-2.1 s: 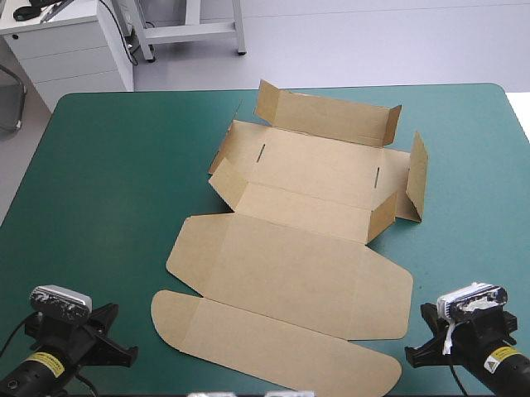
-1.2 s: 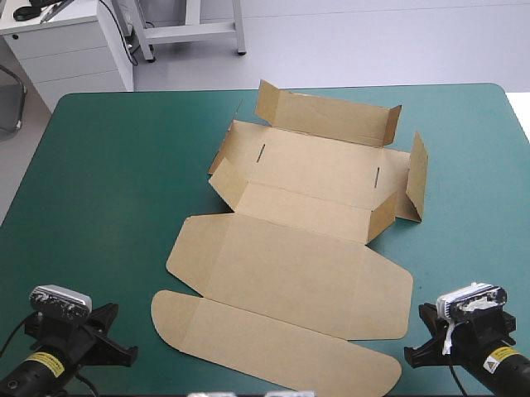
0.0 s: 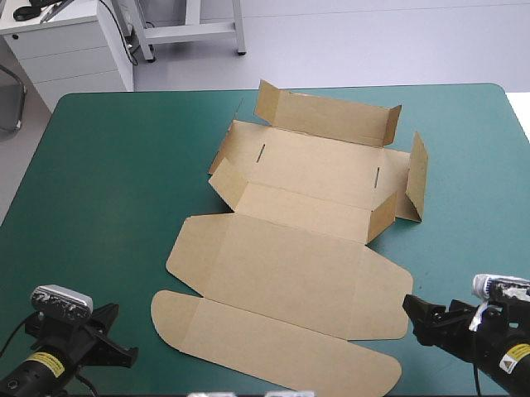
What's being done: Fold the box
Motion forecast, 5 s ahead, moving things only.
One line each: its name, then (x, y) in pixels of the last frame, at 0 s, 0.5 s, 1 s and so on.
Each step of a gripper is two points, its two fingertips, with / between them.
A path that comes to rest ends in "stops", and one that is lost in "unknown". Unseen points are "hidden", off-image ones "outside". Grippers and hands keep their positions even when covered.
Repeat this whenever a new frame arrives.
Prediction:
brown cardboard box: (299, 242) (299, 242) (299, 242) (299, 242) (299, 243) (305, 239) (316, 222) (310, 204) (310, 231) (296, 256) (293, 263)
left gripper: (112, 304)/(117, 307) (112, 304)/(117, 307) (112, 304)/(117, 307) (112, 304)/(117, 307) (112, 304)/(117, 307) (110, 298)/(115, 300) (97, 274)/(104, 277) (74, 251)/(82, 254) (75, 255)/(84, 258) stops
right gripper: (403, 304)/(407, 295) (392, 256)/(397, 249) (378, 213)/(389, 209) (369, 207)/(400, 208) (367, 211)/(394, 213) (377, 203)/(383, 201) (369, 159)/(374, 156) (342, 121)/(345, 116) (304, 143)/(305, 138) (282, 166)/(283, 162) (277, 174)/(282, 166)

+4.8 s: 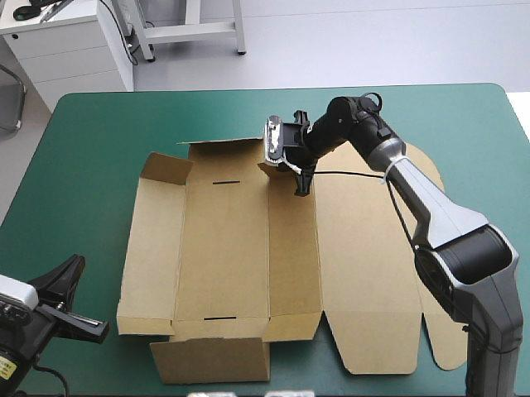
left gripper: (75, 255)/(84, 258) (75, 255)/(84, 258) (76, 255)/(84, 258) (76, 257)/(84, 260) (77, 258)/(84, 261) (84, 258)/(92, 261) (101, 237)/(108, 240) (104, 204)/(110, 209) (88, 183)/(93, 193) (73, 163)/(77, 177) (93, 189)/(95, 200)
right gripper: (277, 170)/(279, 166) (275, 180)/(286, 165) (302, 145)/(305, 138) (348, 120)/(352, 114) (393, 126)/(396, 122) (425, 191)/(429, 186) (437, 243)/(441, 238) (437, 257)/(442, 252) (435, 257)/(440, 252) (433, 256)/(438, 251) (433, 253)/(438, 248)

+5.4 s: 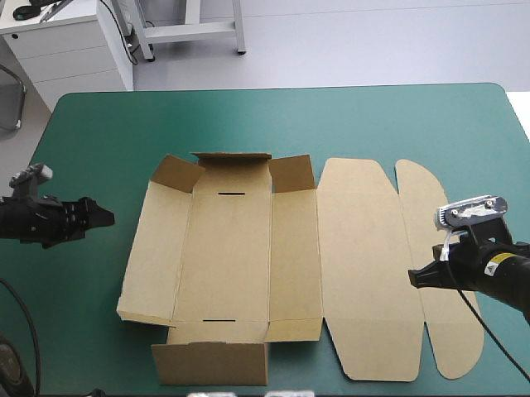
brown cardboard box: (295, 269) (295, 269) (295, 269) (295, 269) (296, 268) (295, 266) (296, 247) (292, 230) (293, 235) (297, 250) (284, 269)
left gripper: (113, 215)/(113, 222) (141, 251)/(137, 260) (161, 263)/(151, 277) (170, 277)/(153, 293) (163, 279)/(154, 290) (157, 273)/(154, 280) (164, 224)/(161, 229) (182, 164)/(177, 163) (211, 156)/(207, 152) (233, 171)/(231, 166) (227, 186)/(225, 181)
right gripper: (433, 250)/(437, 245) (431, 249)/(436, 244) (431, 249)/(436, 244) (429, 249)/(434, 244) (428, 250)/(433, 245) (428, 249)/(433, 245) (437, 235)/(443, 231) (453, 222)/(459, 218) (458, 225)/(465, 221) stops

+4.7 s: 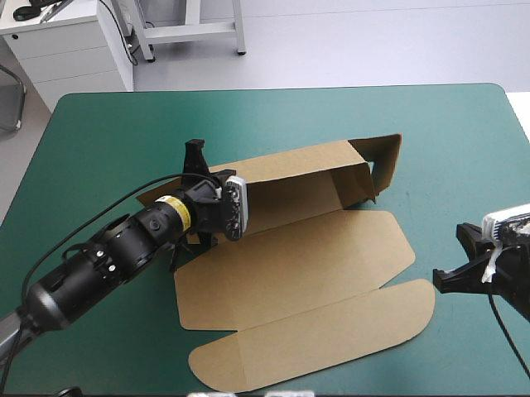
brown cardboard box: (293, 258) (276, 279) (283, 271) (290, 270) (290, 269) (289, 270) stops
left gripper: (234, 179)/(232, 173) (222, 193)/(220, 188) (231, 182)/(230, 176) (239, 179)/(238, 173) (240, 178)/(239, 173) (236, 178)/(235, 172) stops
right gripper: (457, 227)/(464, 223) (458, 221)/(465, 217) (457, 223)/(464, 219) (456, 224)/(462, 220) (448, 211)/(454, 206) (414, 168)/(418, 154) (394, 119)/(395, 85) (380, 102)/(383, 72) (368, 122)/(374, 95) (368, 153)/(374, 131) (369, 179)/(371, 158)

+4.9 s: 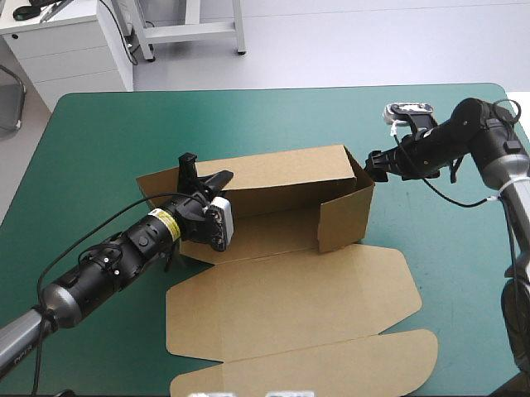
brown cardboard box: (287, 273) (287, 274) (282, 277) (280, 279) (279, 277) (281, 275) (303, 263) (316, 256) (316, 256) (314, 258) (312, 260)
left gripper: (232, 179)/(231, 174) (232, 179)/(231, 174) (231, 179)/(231, 174) (231, 179)/(230, 174) (231, 179)/(230, 174) (233, 179)/(232, 173) (258, 188)/(253, 169) (277, 195)/(274, 185) (239, 176)/(236, 170) (110, 147)/(115, 150) (97, 188)/(103, 192)
right gripper: (370, 177)/(372, 156) (364, 198)/(368, 178) (360, 209)/(361, 196) (352, 220)/(352, 212) (328, 215)/(328, 207) (329, 197)/(334, 189) (352, 176)/(359, 172) (362, 168)/(369, 167) stops

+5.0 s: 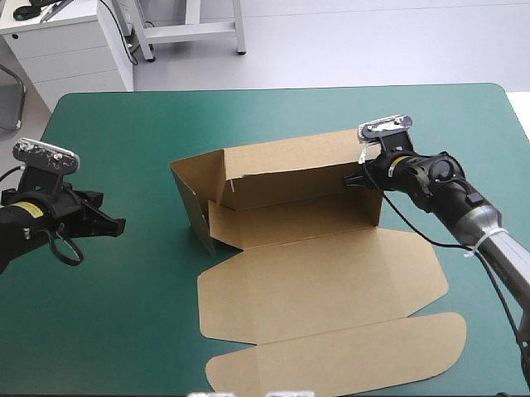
brown cardboard box: (312, 260) (315, 270) (319, 268) (313, 262) (311, 261) (313, 261) (315, 262) (317, 264) (331, 244) (348, 204) (334, 202)
left gripper: (97, 193)/(103, 196) (96, 186)/(101, 189) (95, 184)/(101, 187) (99, 184)/(105, 186) (100, 184)/(106, 186) (100, 184)/(106, 186) (101, 185)/(106, 187) (101, 185)/(107, 188) (100, 184)/(106, 186) (114, 183)/(119, 186) (130, 184)/(131, 193)
right gripper: (364, 170)/(370, 169) (375, 178)/(382, 177) (367, 169)/(374, 167) (350, 172)/(358, 170) (339, 156)/(351, 155) (340, 155)/(351, 154) (345, 163)/(355, 162) (350, 172)/(358, 170) (375, 150)/(383, 147) (413, 120)/(421, 117) (408, 116)/(416, 113)

